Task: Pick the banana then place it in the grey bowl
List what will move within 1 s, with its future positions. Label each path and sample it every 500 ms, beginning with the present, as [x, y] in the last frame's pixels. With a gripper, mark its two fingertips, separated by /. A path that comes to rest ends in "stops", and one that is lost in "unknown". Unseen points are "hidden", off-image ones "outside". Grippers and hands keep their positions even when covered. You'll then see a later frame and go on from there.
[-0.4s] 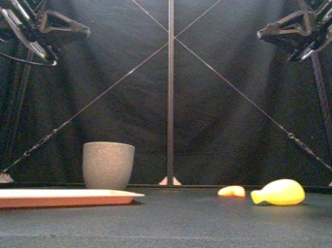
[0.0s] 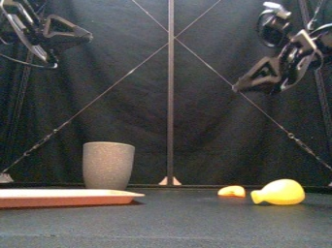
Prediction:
left gripper: [92, 36]/[91, 39] [93, 40]/[91, 43] [94, 44]/[92, 47]
right gripper: [233, 87]/[234, 90] [236, 114]/[234, 129] [281, 174]/[263, 176]

